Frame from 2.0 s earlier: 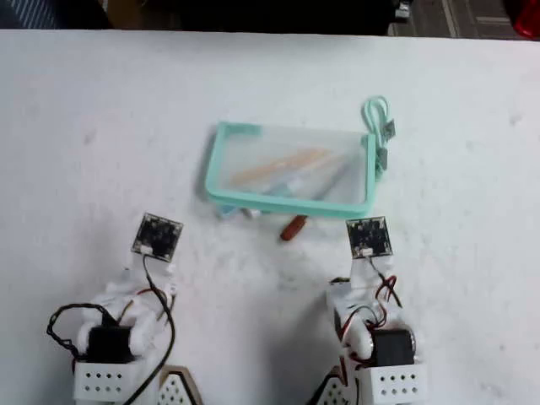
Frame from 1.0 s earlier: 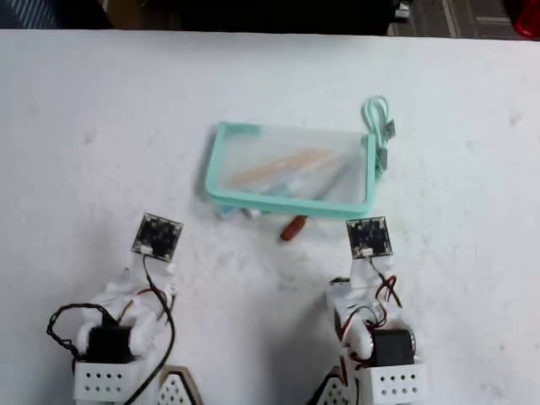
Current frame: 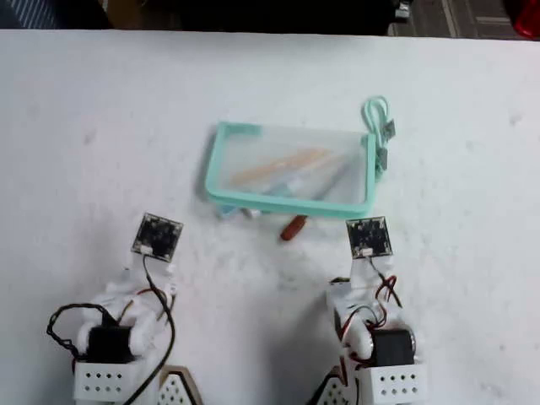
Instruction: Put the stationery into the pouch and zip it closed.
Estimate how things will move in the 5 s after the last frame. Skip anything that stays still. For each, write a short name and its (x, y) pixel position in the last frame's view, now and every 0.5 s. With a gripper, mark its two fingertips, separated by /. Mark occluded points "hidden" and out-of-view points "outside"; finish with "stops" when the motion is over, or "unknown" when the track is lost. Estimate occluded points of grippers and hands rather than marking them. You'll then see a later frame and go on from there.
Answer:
left gripper: (149, 272)/(154, 273) (149, 272)/(154, 273) (149, 272)/(154, 273) (149, 272)/(154, 273) (149, 272)/(154, 273) (149, 272)/(154, 273) (149, 262)/(154, 263) (135, 211)/(139, 212) (157, 174)/(161, 176) (180, 187)/(184, 189) (177, 186)/(181, 188)
right gripper: (353, 275)/(358, 274) (353, 275)/(358, 274) (353, 275)/(358, 274) (353, 275)/(358, 274) (353, 275)/(358, 274) (353, 275)/(358, 274) (341, 259)/(346, 259) (338, 261)/(343, 261) (338, 266)/(343, 266) (337, 264)/(342, 264) (334, 221)/(339, 221)

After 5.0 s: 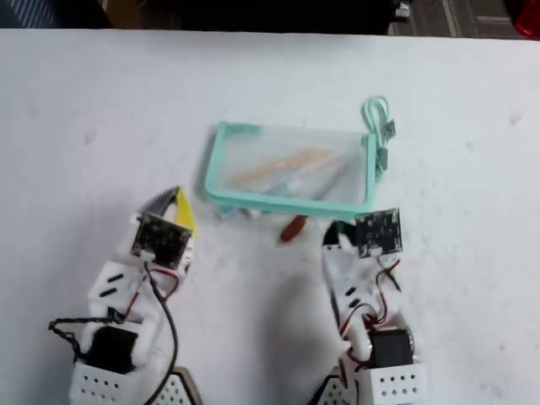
left gripper: (177, 186)/(181, 188) (168, 184)/(172, 186) (159, 182)/(163, 184) (150, 180)/(154, 181) (166, 184)/(169, 186) (174, 188)/(178, 189) (176, 188)/(180, 189) (177, 188)/(180, 190) (174, 200)/(179, 201) (157, 200)/(162, 201) (146, 195)/(151, 196)
right gripper: (335, 221)/(340, 221) (319, 220)/(324, 219) (303, 219)/(308, 217) (287, 218)/(292, 214) (290, 216)/(295, 213) (297, 214)/(302, 211) (301, 213)/(306, 210) (302, 215)/(307, 212) (304, 221)/(311, 218) (330, 213)/(343, 209) (350, 197)/(369, 193)

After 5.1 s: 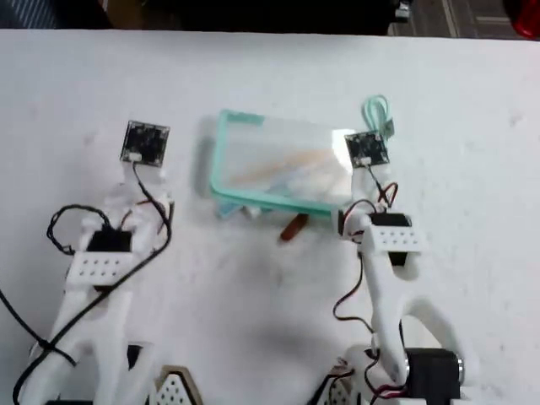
left gripper: (145, 195)/(150, 196) (139, 179)/(166, 182) (149, 189)/(173, 192) (159, 199)/(179, 203) (160, 204)/(179, 208) (156, 202)/(174, 207) (155, 202)/(176, 206) (155, 201)/(180, 205) (155, 200)/(185, 204) (156, 198)/(189, 202) (159, 196)/(194, 200)
right gripper: (352, 194)/(371, 191) (354, 191)/(370, 188) (354, 191)/(370, 188) (354, 191)/(370, 188) (354, 191)/(370, 188) (354, 191)/(370, 188) (358, 190)/(376, 188) (370, 188)/(389, 187) (381, 185)/(403, 186) (387, 177)/(410, 180) (384, 161)/(406, 166)

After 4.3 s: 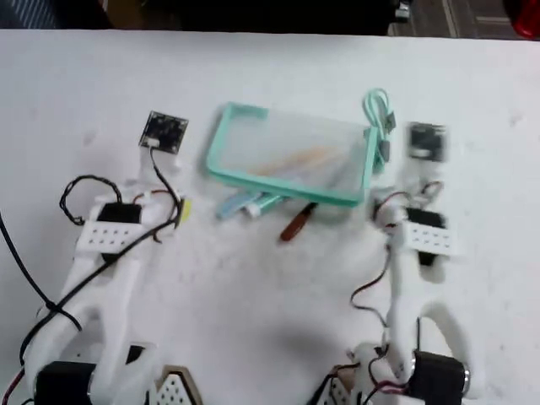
translucent pouch with teal zipper: (293, 155) (292, 155) (291, 154) (289, 154) (282, 151) (275, 149) (265, 143) (261, 142) (269, 158) (273, 164) (337, 173)
left gripper: (154, 199)/(187, 203) (158, 197)/(192, 201) (161, 194)/(196, 198) (165, 192)/(201, 196) (168, 191)/(205, 196) (172, 191)/(208, 197) (172, 191)/(208, 197) (172, 192)/(208, 199) (172, 196)/(207, 208) (161, 200)/(196, 211) (129, 185)/(167, 187)
right gripper: (388, 184)/(411, 186) (385, 168)/(408, 172) (382, 151)/(404, 158) (379, 135)/(401, 143) (371, 127)/(387, 132) (363, 119)/(373, 121) (367, 69)/(376, 70) (343, 33)/(353, 32) (284, 22)/(296, 19) (293, 25)/(306, 21) (373, 22)/(387, 19)

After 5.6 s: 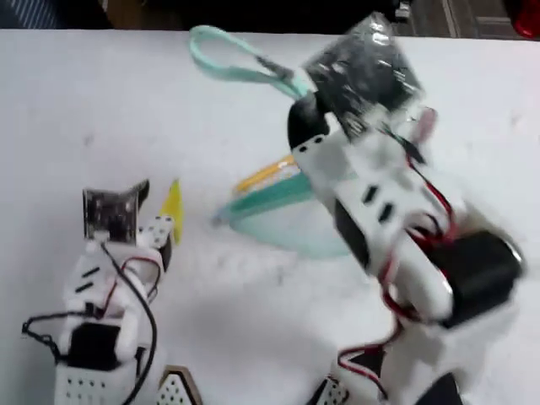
translucent pouch with teal zipper: (308, 211) (264, 228) (283, 224) (279, 223) (259, 226) (249, 230) (257, 232) (280, 239) (277, 246) (274, 242) (278, 240)
left gripper: (148, 180)/(177, 179) (150, 186)/(180, 187) (186, 196)/(214, 205) (222, 213)/(241, 233) (229, 217)/(255, 246) (204, 214)/(246, 248) (165, 212)/(217, 239) (169, 204)/(224, 241) (201, 217)/(249, 268) (211, 218)/(251, 272) (228, 232)/(252, 258)
right gripper: (302, 99)/(313, 93) (289, 101)/(303, 93) (289, 107)/(300, 101) (247, 112)/(257, 105) (186, 137)/(195, 130) (177, 162)/(185, 155) (203, 173)/(213, 165) (221, 191)/(230, 183) (208, 225)/(214, 216) (201, 232)/(205, 223) (211, 235)/(216, 226)

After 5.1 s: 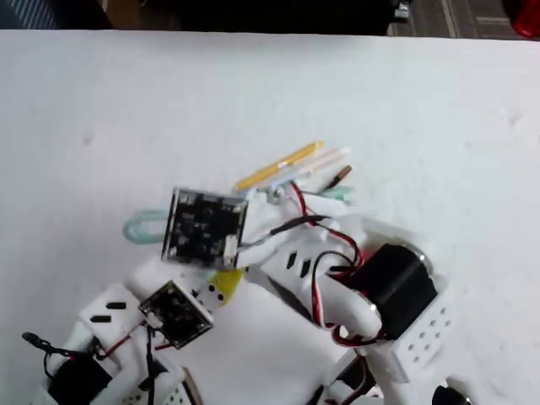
translucent pouch with teal zipper: (278, 240) (279, 241) (276, 238) (272, 230) (266, 224) (262, 218) (257, 213) (258, 212) (259, 210) (234, 199) (193, 180)
red and black pen: (316, 203) (316, 203) (316, 203) hidden hidden hidden (307, 195) stops
left gripper: (231, 235)/(252, 256) (236, 234)/(268, 272) (244, 238)/(280, 280) (245, 234)/(274, 265) (240, 228)/(262, 248) (235, 223)/(253, 238) (230, 221)/(247, 234) (229, 221)/(247, 234) (229, 221)/(246, 235) (206, 210)/(224, 219) (167, 191)/(187, 193)
right gripper: (213, 235)/(218, 226) (211, 214)/(217, 205) (200, 190)/(208, 182) (214, 166)/(222, 159) (241, 142)/(250, 136) (270, 119)/(280, 113) (303, 98)/(313, 93) (322, 96)/(333, 91) (345, 126)/(363, 118) (351, 144)/(374, 137) (345, 144)/(367, 140)

